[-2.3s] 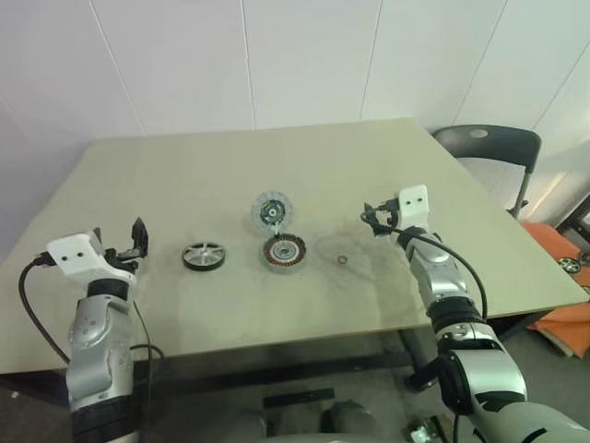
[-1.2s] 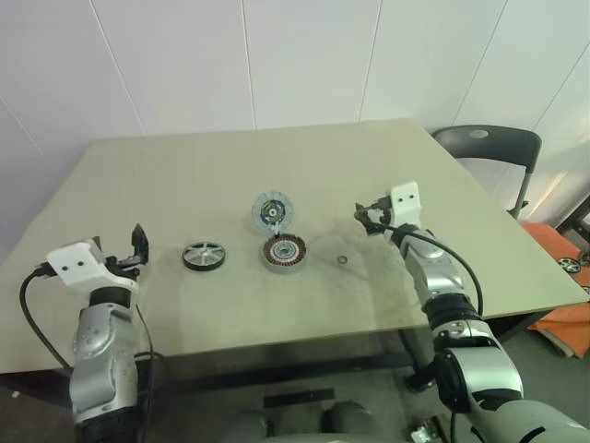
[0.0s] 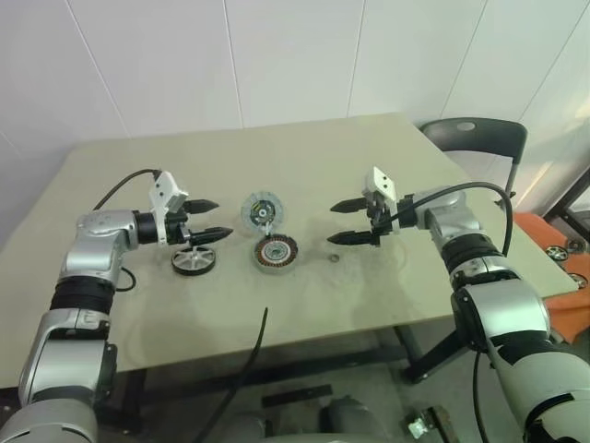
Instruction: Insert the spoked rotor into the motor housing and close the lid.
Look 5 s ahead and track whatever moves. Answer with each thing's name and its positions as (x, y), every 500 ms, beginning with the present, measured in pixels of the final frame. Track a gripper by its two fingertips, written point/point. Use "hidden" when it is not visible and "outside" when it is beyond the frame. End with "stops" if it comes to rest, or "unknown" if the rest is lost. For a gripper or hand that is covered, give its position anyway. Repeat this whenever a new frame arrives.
left gripper: (219, 205)/(233, 230) (223, 214)/(234, 241) (221, 223)/(231, 250) (218, 229)/(228, 256) stops

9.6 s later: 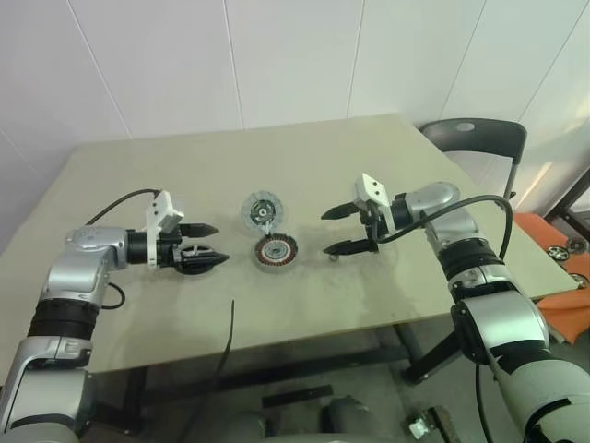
left gripper: (219, 231)/(230, 257) (219, 231)/(230, 257) (220, 227)/(231, 253) (221, 230)/(231, 256) (225, 228)/(236, 254) (227, 230)/(238, 255) (228, 231)/(238, 256) (227, 232)/(238, 257) (228, 233)/(238, 258) (218, 238)/(230, 263) (204, 243)/(219, 268)
right gripper: (321, 218)/(323, 251) (322, 219)/(323, 252) (322, 219)/(324, 252) (321, 219)/(324, 252) (324, 218)/(326, 252) (325, 218)/(327, 251) (325, 218)/(327, 251) (324, 220)/(325, 253) (324, 223)/(324, 257) (314, 224)/(316, 257) (301, 225)/(305, 258)

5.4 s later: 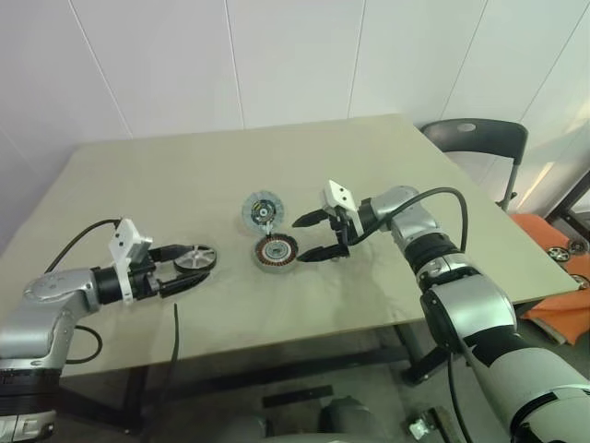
left gripper: (194, 247)/(210, 272) (197, 243)/(212, 268) (205, 239)/(220, 264) (215, 237)/(229, 262) (215, 234)/(229, 258) (206, 224)/(221, 248) (206, 227)/(221, 251) (209, 229)/(223, 254) (210, 227)/(224, 252) (214, 239)/(230, 260) (216, 241)/(235, 259)
right gripper: (291, 226)/(296, 259) (294, 226)/(297, 259) (301, 224)/(303, 257) (312, 223)/(312, 255) (322, 219)/(319, 250) (322, 208)/(319, 239) (327, 212)/(322, 242) (329, 215)/(323, 245) (329, 215)/(323, 245) (323, 222)/(313, 250) (319, 226)/(309, 252)

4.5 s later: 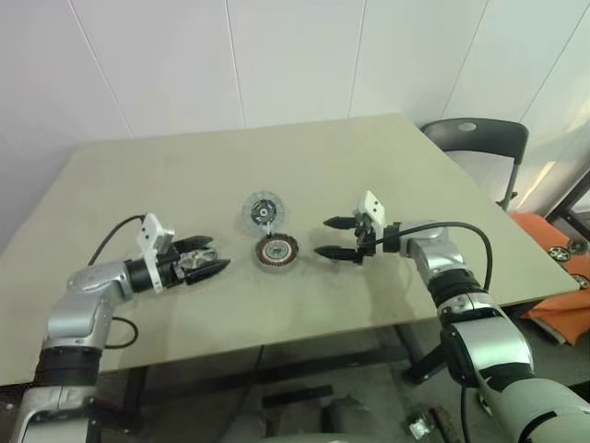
left gripper: (214, 239)/(230, 260) (216, 241)/(235, 259) (200, 221)/(230, 230) (184, 211)/(216, 211) (178, 217)/(211, 215) (178, 215)/(212, 212) (178, 211)/(213, 208) (167, 208)/(202, 204) (167, 205)/(202, 201) (171, 207)/(206, 203) (174, 211)/(208, 208)
right gripper: (323, 222)/(313, 250) (319, 226)/(309, 252) (324, 228)/(305, 247) (338, 209)/(310, 220) (343, 206)/(312, 215) (340, 210)/(310, 219) (337, 210)/(307, 219) (330, 206)/(300, 217) (330, 205)/(301, 216) (335, 209)/(307, 220) (337, 213)/(308, 224)

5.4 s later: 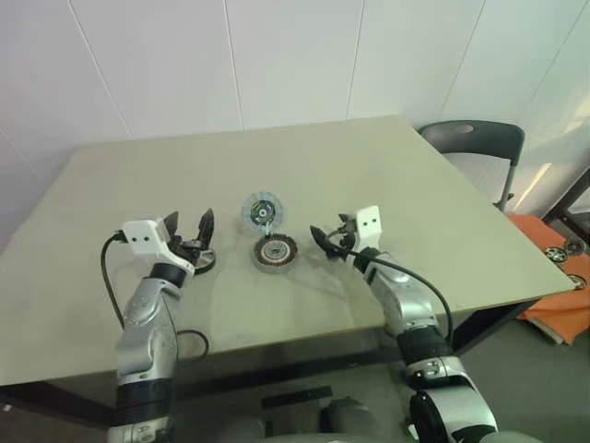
left gripper: (177, 210)/(211, 208) (145, 222)/(182, 216) (112, 251)/(153, 236) (94, 262)/(136, 244) (72, 289)/(117, 266) (74, 277)/(119, 253) (124, 235)/(164, 220) (191, 211)/(224, 207) (192, 221)/(224, 217) (140, 252)/(177, 240) (133, 252)/(171, 241)
right gripper: (339, 214)/(310, 225) (316, 213)/(289, 226) (317, 206)/(291, 221) (304, 207)/(280, 224) (295, 206)/(273, 226) (296, 203)/(274, 222) (329, 202)/(303, 218) (358, 205)/(329, 217) (344, 202)/(316, 214) (300, 201)/(275, 217) (291, 202)/(267, 219)

